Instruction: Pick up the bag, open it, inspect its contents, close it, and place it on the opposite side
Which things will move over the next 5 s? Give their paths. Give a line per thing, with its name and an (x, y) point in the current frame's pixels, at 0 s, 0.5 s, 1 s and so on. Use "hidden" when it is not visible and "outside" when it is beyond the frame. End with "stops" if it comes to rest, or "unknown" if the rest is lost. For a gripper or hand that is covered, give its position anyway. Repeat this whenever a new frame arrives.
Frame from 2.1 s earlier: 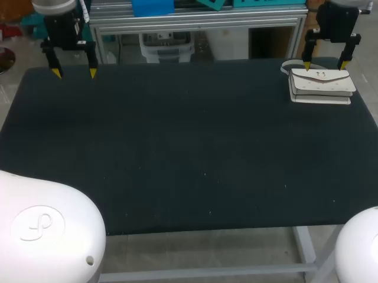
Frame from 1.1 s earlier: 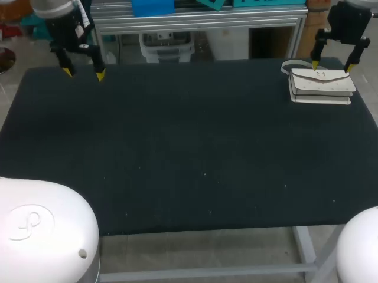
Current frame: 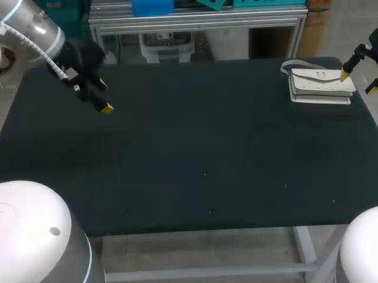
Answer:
white handbag: (321, 85) (321, 85) (321, 85) (321, 85) (321, 85) (321, 85) (316, 87) (303, 93) (284, 102) (264, 111) (241, 123)
robot's left gripper: (106, 97) (125, 107) (130, 108) (131, 109) (134, 115) stops
robot's right gripper: (358, 85) (372, 87) (373, 87) (367, 83) (360, 82) (351, 81) (344, 84) (327, 88) (298, 92) (296, 98) (271, 110)

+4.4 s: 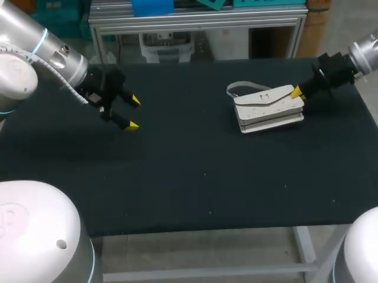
white handbag: (269, 108) (245, 120) (222, 132) (208, 136) (204, 140) (200, 143) stops
robot's left gripper: (134, 114) (134, 114) (134, 114) (134, 114) (134, 114) (134, 114) (134, 114) (134, 114) (140, 114) (151, 114) (152, 114)
robot's right gripper: (296, 97) (277, 107) (250, 122) (232, 128) (228, 131) (230, 134) (238, 127) (249, 119) (238, 124) (239, 139) (239, 142)

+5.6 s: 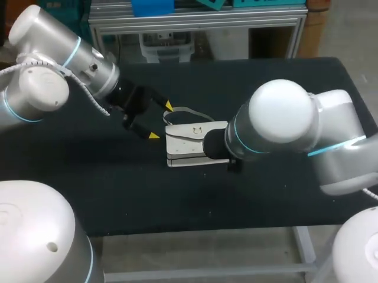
robot's left gripper: (162, 121) (162, 120) (163, 122) (168, 122) (178, 131) (182, 138) (184, 133) (185, 121) (178, 112) (180, 118) (184, 120)

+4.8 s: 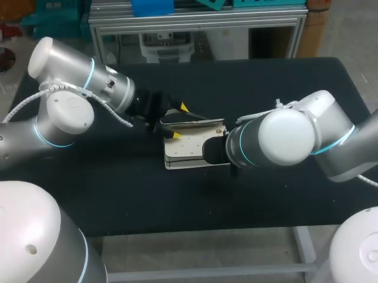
white handbag: (197, 143) (197, 142) (196, 139) (194, 132) (195, 125) (197, 123) (200, 125) (199, 119) stops
robot's left gripper: (181, 122) (185, 119) (186, 117) (186, 108) (185, 94) (185, 92) (188, 94) (190, 88) stops
robot's right gripper: (223, 150) (223, 150) (223, 150) (221, 148) (226, 141) (230, 128) (225, 115) (218, 114) (217, 117) (217, 109) (213, 117)

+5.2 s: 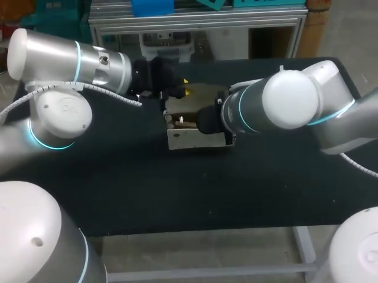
white handbag: (200, 117) (198, 118) (198, 111) (202, 116) (202, 123) (203, 125) (198, 124) (199, 122) (199, 124) (193, 125) (192, 126)
robot's right gripper: (214, 119) (212, 118) (212, 117) (207, 116) (213, 112) (214, 110) (210, 114) (211, 114) (212, 114) (212, 118) (207, 115)

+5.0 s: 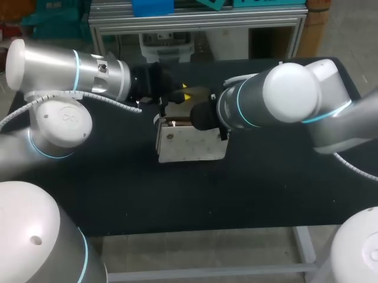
white handbag: (192, 126) (193, 125) (194, 126) (192, 127) (192, 128) (192, 129) (192, 129) (192, 129) (193, 131) (199, 135) (198, 130)
robot's left gripper: (188, 93) (188, 91) (187, 94) (186, 95) (185, 95) (184, 96) (184, 97) (184, 96) (186, 98) (187, 102) (190, 102)
robot's right gripper: (207, 115) (208, 118) (209, 119) (206, 125) (204, 128) (204, 130) (204, 130) (204, 125) (208, 111) (216, 116) (224, 132)

